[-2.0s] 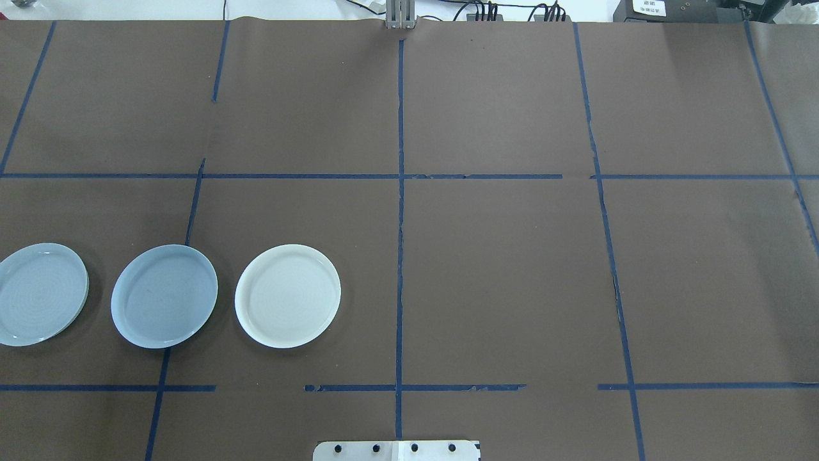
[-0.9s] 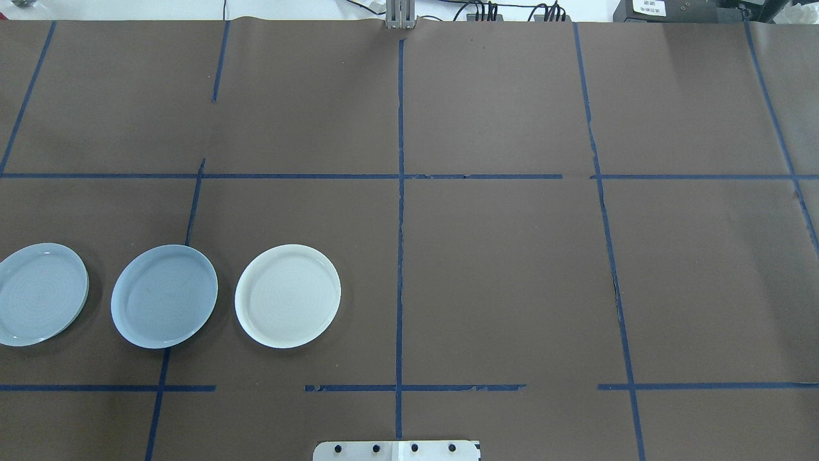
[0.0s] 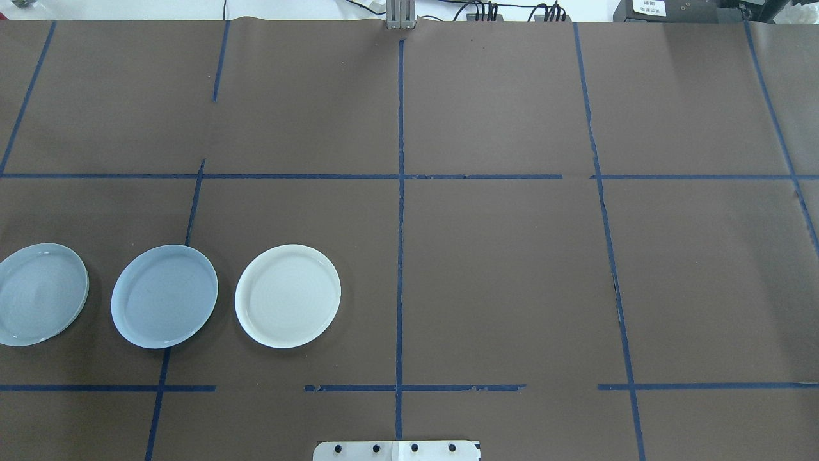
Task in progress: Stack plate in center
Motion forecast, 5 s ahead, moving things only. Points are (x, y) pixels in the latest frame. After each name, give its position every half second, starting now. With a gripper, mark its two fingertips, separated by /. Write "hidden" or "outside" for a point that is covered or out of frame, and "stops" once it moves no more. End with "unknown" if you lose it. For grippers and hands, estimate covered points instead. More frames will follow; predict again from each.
light blue plate: (37, 295) (37, 295) (37, 295) (39, 296) (43, 289) (71, 255) (124, 255) (145, 271) (154, 284) (159, 292) (162, 296)
black robot gripper: outside (3, 277)/(0, 293) (1, 280)/(0, 294) (1, 285)/(0, 293) (1, 291)/(0, 293) outside (74, 262)/(69, 265) (98, 277)/(93, 281) (108, 289)/(103, 293) (113, 293)/(103, 299) (127, 286)/(98, 300)

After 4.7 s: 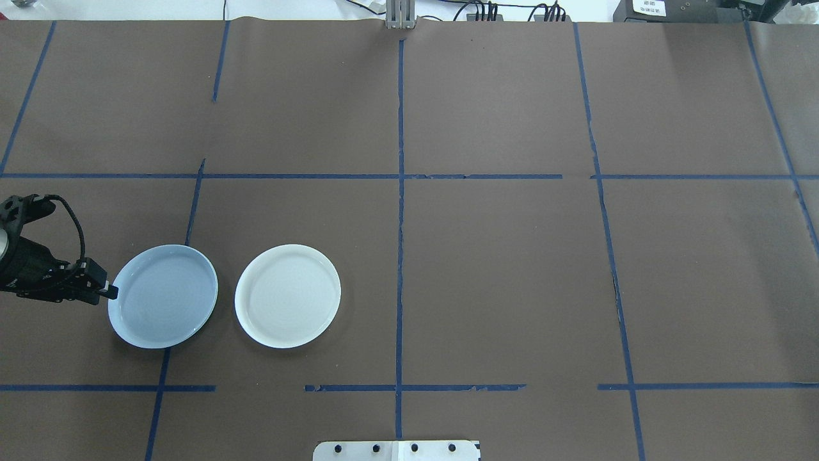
black robot gripper: (116, 292)/(100, 301) (135, 281)/(96, 299) (196, 298)/(152, 319) (250, 314)/(207, 339) (262, 307)/(224, 332) (271, 306)/(240, 327) (261, 321)/(249, 330) (257, 321)/(252, 326) (261, 316)/(247, 327) (264, 316)/(247, 328) (262, 319)/(255, 325)

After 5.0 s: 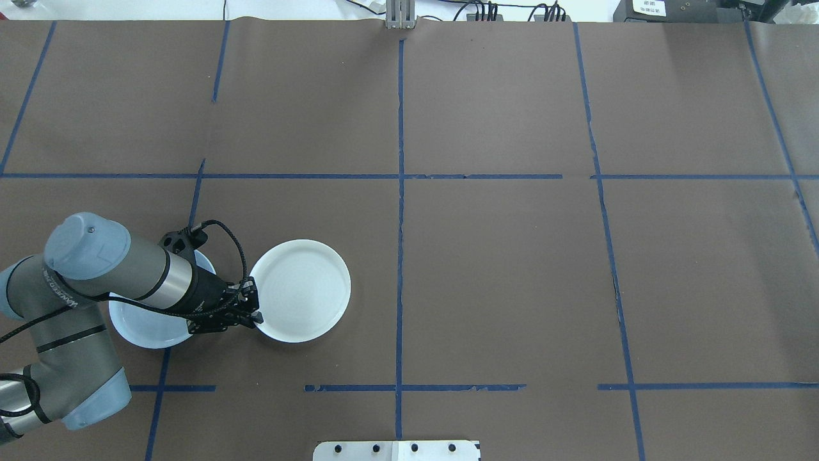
white plate: (298, 291) (303, 286) (251, 274) (205, 278) (161, 285) (162, 296) stops
black robot gripper: (262, 319)/(255, 325) (261, 311)/(256, 315) (204, 292)/(199, 296) (157, 292)/(152, 296) (113, 294)/(108, 298) (113, 290)/(95, 300) (96, 270)/(58, 279) (4, 236)/(1, 244) outside outside outside

